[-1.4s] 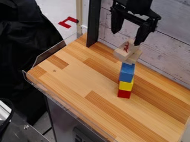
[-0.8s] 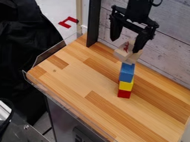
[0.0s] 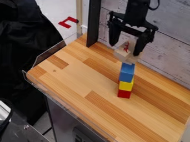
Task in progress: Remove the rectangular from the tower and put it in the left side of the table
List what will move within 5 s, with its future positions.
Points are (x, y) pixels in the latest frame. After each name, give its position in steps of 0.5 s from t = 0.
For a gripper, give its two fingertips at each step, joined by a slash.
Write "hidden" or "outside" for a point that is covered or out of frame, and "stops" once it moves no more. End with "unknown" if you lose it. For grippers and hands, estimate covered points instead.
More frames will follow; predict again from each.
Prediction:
wooden block with red writing: (126, 50) (125, 49) (125, 49) (126, 48) (121, 44) (97, 32) (91, 52) (89, 73) (88, 78) (86, 79) (85, 83)
black robot gripper: (112, 46)/(136, 55) (114, 50)/(131, 57) (115, 51)/(130, 58) (115, 50)/(131, 56) (110, 47)/(126, 54) (88, 37)/(104, 39) (82, 56)/(98, 59) (81, 77)/(95, 80) (79, 81)/(94, 85) (77, 83)/(92, 86) (75, 84)/(93, 87)

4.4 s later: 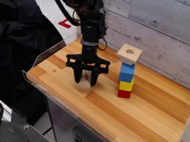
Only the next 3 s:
wooden block with red writing: (86, 79) (85, 82) (85, 84) stops
black robot gripper: (77, 83)/(92, 86) (76, 84)/(93, 87) (73, 84)/(96, 87) (78, 58)/(103, 63) (81, 52)/(105, 60) (83, 51)/(106, 61) (85, 50)/(107, 61)

